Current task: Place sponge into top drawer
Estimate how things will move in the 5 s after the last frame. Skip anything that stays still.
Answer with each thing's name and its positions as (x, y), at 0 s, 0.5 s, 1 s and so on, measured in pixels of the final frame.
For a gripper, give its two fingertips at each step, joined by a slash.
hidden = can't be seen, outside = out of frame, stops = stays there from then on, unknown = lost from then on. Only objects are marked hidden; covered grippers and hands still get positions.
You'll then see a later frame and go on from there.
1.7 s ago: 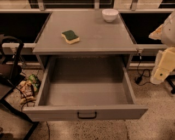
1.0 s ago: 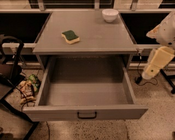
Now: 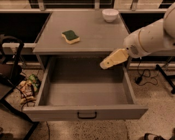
robot gripper: (102, 66)/(127, 39) (87, 59)/(111, 39) (80, 52)/(104, 37) (78, 46)/(100, 33) (74, 42)/(95, 32) (69, 39)/(88, 29) (63, 38)/(82, 29) (58, 41)/(76, 31) (60, 43)/(74, 34) (61, 42)/(72, 36) (62, 42)/(72, 36)

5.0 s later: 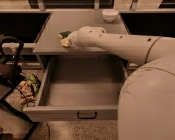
green and yellow sponge: (68, 37) (68, 37) (69, 37) (71, 42) (71, 49) (68, 58) (80, 67) (94, 74) (90, 75) (85, 78) (85, 80)
robot gripper: (62, 42)/(72, 36) (62, 41)/(72, 36) (63, 42)/(72, 36) (66, 46)/(76, 41) (67, 55)/(77, 48) (66, 66)/(76, 57) (78, 75)/(88, 66) (92, 81)/(102, 73) (88, 82)/(97, 74) (83, 84)/(92, 76) (83, 87)/(91, 79)

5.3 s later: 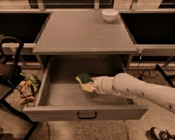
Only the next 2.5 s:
green and yellow sponge: (85, 80) (84, 83) (84, 86) stops
robot gripper: (83, 87)/(91, 79) (80, 90)/(95, 77) (77, 93)/(98, 76) (77, 93)/(97, 76) (76, 94)/(96, 76) (76, 94)/(95, 75)

